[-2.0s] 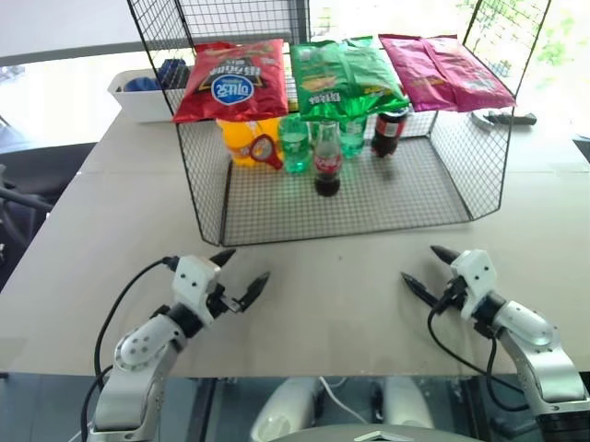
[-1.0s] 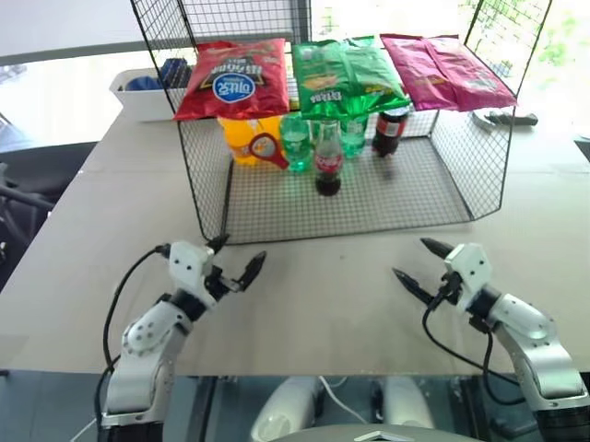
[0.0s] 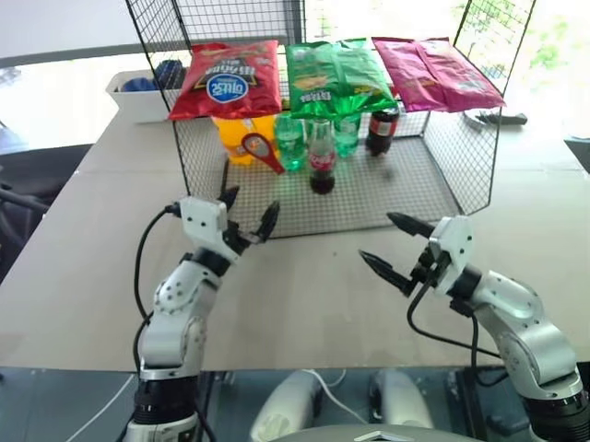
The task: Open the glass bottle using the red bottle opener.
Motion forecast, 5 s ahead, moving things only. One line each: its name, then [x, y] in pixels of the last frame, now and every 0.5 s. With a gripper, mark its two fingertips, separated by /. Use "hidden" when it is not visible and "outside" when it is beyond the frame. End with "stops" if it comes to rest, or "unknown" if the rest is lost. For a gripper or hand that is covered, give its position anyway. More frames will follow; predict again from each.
red bottle opener: [261, 151] [259, 150] [258, 149] [257, 149] [249, 149] [243, 144] [247, 177] [285, 196] [328, 222] [336, 227] [357, 202]
left gripper: [239, 186]/[277, 201] [234, 157]/[278, 168] [239, 147]/[280, 157] [251, 141]/[271, 146] [247, 141]/[253, 145] [238, 132]/[243, 134] [251, 169]/[258, 171] [294, 191]/[300, 194] [339, 217]/[345, 221] [348, 223]/[354, 227] [324, 200]/[341, 207]
right gripper: [386, 214]/[359, 250] [376, 204]/[347, 243] [370, 201]/[339, 240] [370, 200]/[339, 240] [368, 201]/[338, 241] [367, 202]/[337, 242] [370, 207]/[343, 248] [355, 231]/[333, 261] [334, 250]/[313, 270] [330, 258]/[322, 266] [351, 227]/[342, 234]

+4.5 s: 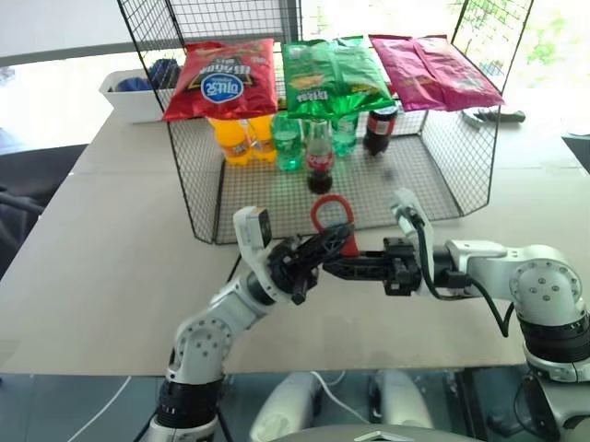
red bottle opener: [336, 227] [357, 202] [379, 177] [396, 158] [392, 167] [389, 170] [418, 150] [425, 141] [421, 144] stops
glass cola bottle: [319, 155] [319, 155] [318, 155] [318, 155] [313, 155] [313, 155] [329, 192] [340, 224] stops
red bottle cap: hidden hidden hidden hidden hidden hidden [326, 151] [335, 183] [345, 188] [338, 192] [340, 192]
left gripper: [348, 223]/[354, 227] [324, 200]/[341, 207] [299, 177]/[328, 188] [282, 157]/[320, 170] [299, 144]/[334, 157] [303, 143]/[335, 152] [320, 185]/[357, 198] [334, 207]/[371, 233] [332, 203]/[370, 238] [334, 187]/[371, 221] [336, 186]/[372, 216]
right gripper: [330, 258]/[322, 266] [351, 227]/[342, 234] [372, 196]/[363, 202] [388, 171]/[380, 176] [385, 179]/[377, 184] [383, 181]/[375, 186] [410, 164]/[401, 168] [418, 155]/[408, 157] [414, 157]/[405, 160] stops

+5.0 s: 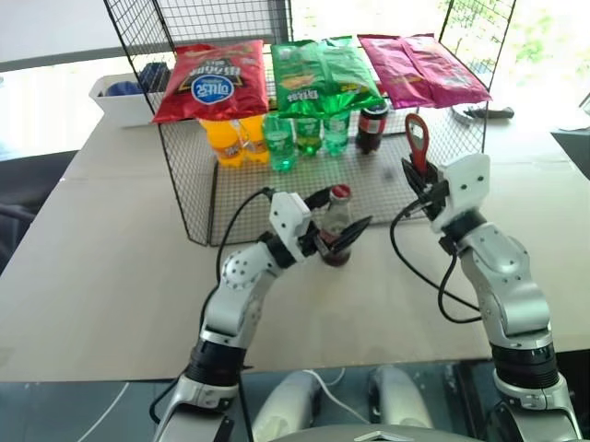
red bottle opener: [417, 143] [395, 158] [374, 173] [352, 190] [344, 190] [347, 195] [348, 192] [348, 190] [354, 180] [377, 155] [388, 167]
left gripper: [336, 186]/[372, 216] [337, 187]/[370, 211] [339, 188]/[369, 206] [336, 189]/[365, 205] [330, 191]/[359, 203] [332, 192]/[360, 205] [332, 192]/[360, 204] [332, 192]/[362, 203] [332, 193]/[363, 207] [329, 201]/[363, 226] [326, 203]/[361, 235]
right gripper: [411, 155]/[401, 158] [395, 164]/[385, 170] [378, 174]/[370, 181] [361, 181]/[355, 188] [358, 174]/[350, 180] [360, 179]/[353, 183] [359, 169]/[353, 178] [357, 157]/[354, 165] [364, 149]/[360, 157] [384, 146]/[378, 154] [390, 175]/[382, 179]

